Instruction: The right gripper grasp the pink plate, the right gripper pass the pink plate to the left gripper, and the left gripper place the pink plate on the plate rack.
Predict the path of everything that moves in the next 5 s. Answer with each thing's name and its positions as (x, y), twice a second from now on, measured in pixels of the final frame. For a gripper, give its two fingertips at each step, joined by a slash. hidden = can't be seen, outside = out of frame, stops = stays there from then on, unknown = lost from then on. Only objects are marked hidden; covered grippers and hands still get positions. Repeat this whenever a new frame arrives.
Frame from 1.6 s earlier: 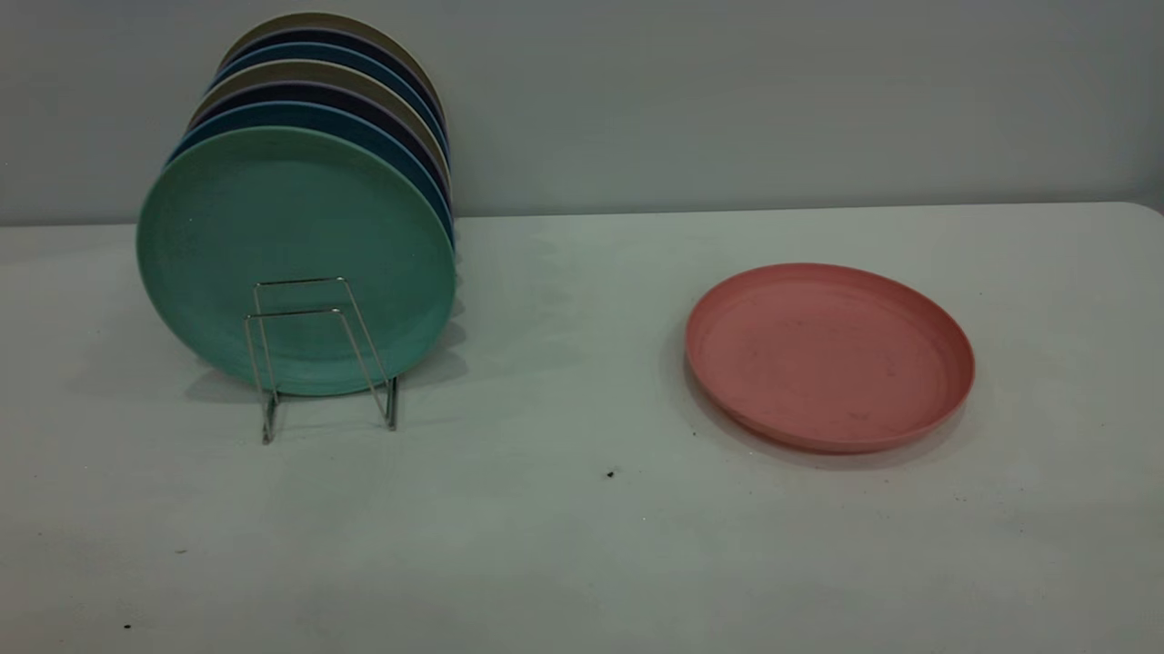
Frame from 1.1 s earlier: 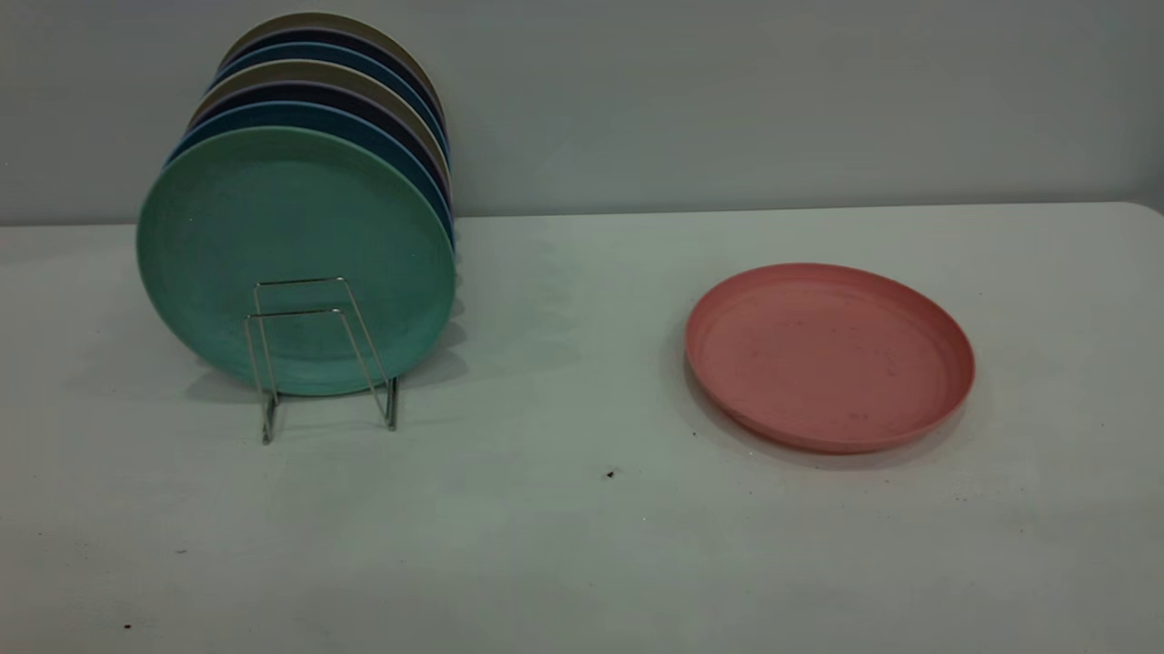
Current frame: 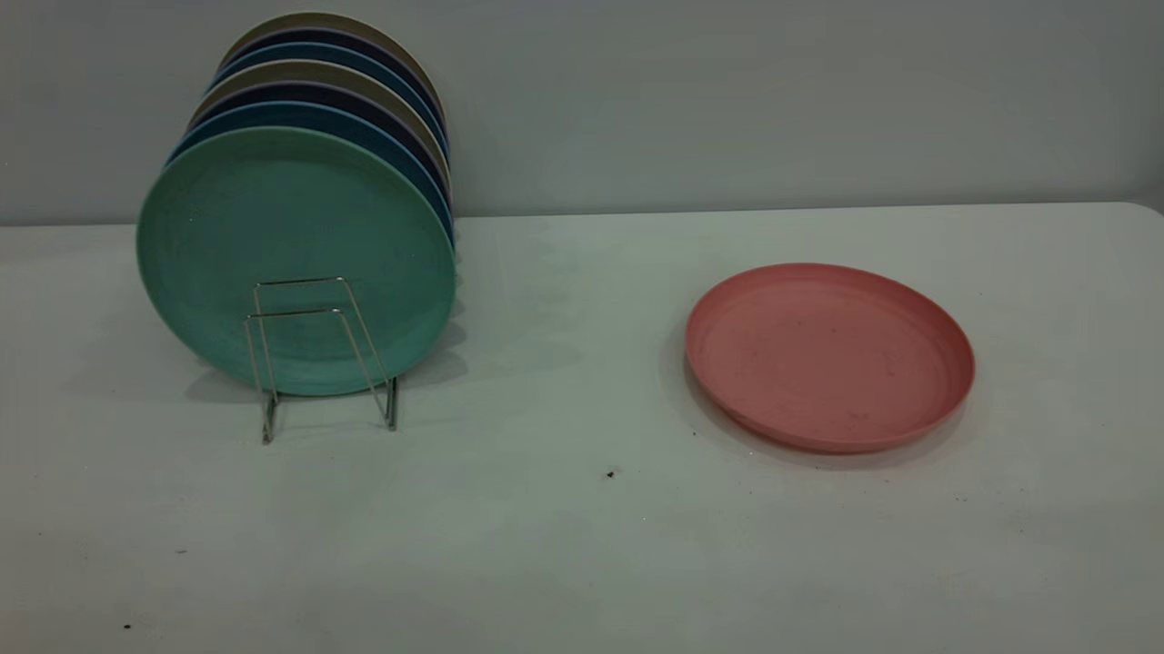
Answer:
pink plate: (829, 356) (829, 356) (829, 356) (829, 356) (829, 356) (829, 356) (829, 356) (799, 350) (760, 341) (692, 340) (573, 351)
robot's left gripper: outside outside outside outside outside/(23, 153) outside/(22, 154) outside/(22, 154) outside/(22, 155) outside/(34, 167) (66, 258)/(122, 227) (166, 287)/(216, 256)
robot's right gripper: outside outside outside (1040, 141)/(1100, 152) (969, 242)/(1016, 255) (965, 307)/(1003, 325) (951, 346)/(988, 365) (917, 377)/(938, 389) (889, 379)/(891, 380) (803, 329)/(804, 330) (662, 335)/(664, 336)

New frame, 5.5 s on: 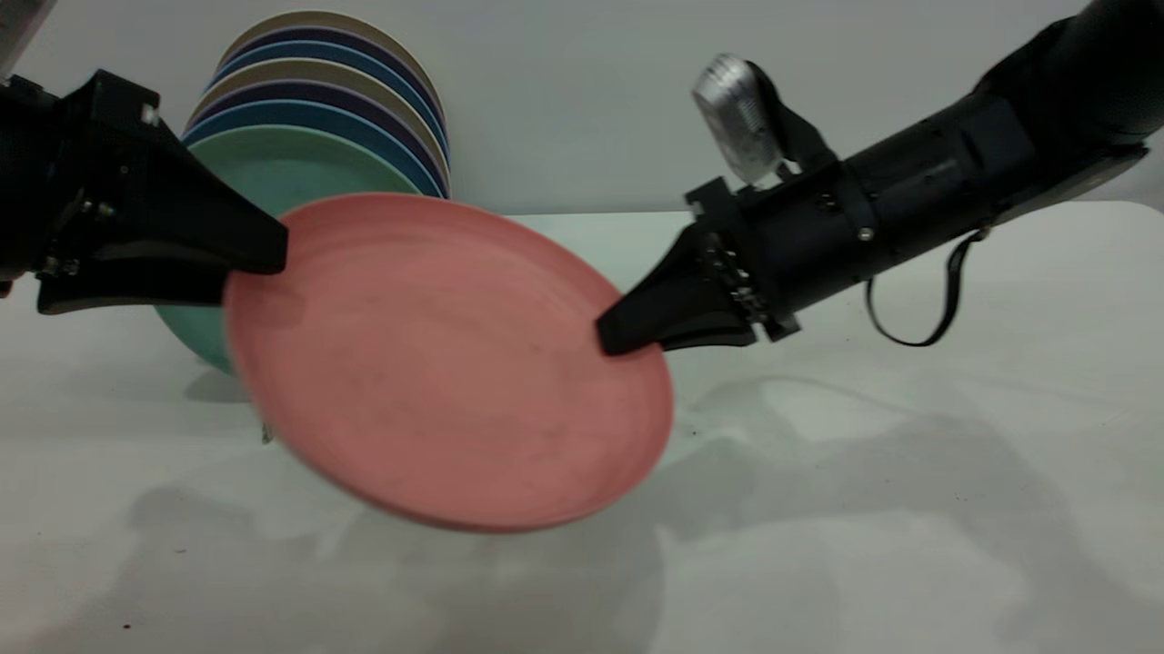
pink plate: (449, 362) (358, 372) (333, 367) (304, 379) (261, 325) (228, 249) (194, 174) (179, 147) (199, 156) (228, 168) (247, 210)
robot's left gripper: (235, 282)/(280, 249) (241, 277)/(281, 248) (240, 269)/(250, 263) (229, 273)/(238, 272) (236, 145)/(240, 156) (210, 70)/(211, 83) outside/(208, 6) outside/(198, 2) outside (261, 24)/(261, 37) (288, 87)/(288, 99)
robot's right gripper: (607, 338)/(608, 339) (538, 342)/(539, 343) (517, 317)/(522, 322) (574, 227)/(609, 285) (789, 256)/(813, 296) (850, 349)/(880, 373) stops

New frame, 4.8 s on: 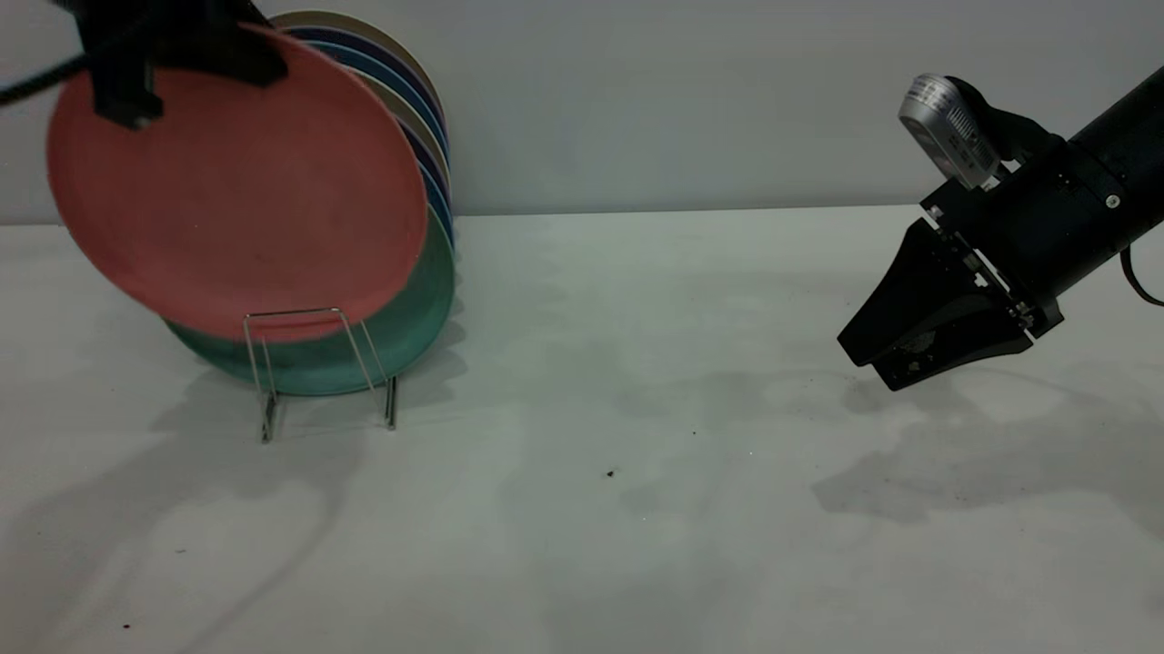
pink plate: (238, 182) (256, 241) (276, 273) (287, 291) stops
robot's left gripper: (278, 56)/(278, 68) (297, 118)/(297, 130) (301, 141)/(301, 155) (302, 118)/(309, 184) outside outside outside outside outside outside outside
robot's right gripper: (854, 351)/(885, 374) (857, 354)/(887, 377) (861, 359)/(891, 381) (862, 349)/(893, 371) (992, 213)/(1044, 222) outside outside outside outside outside outside

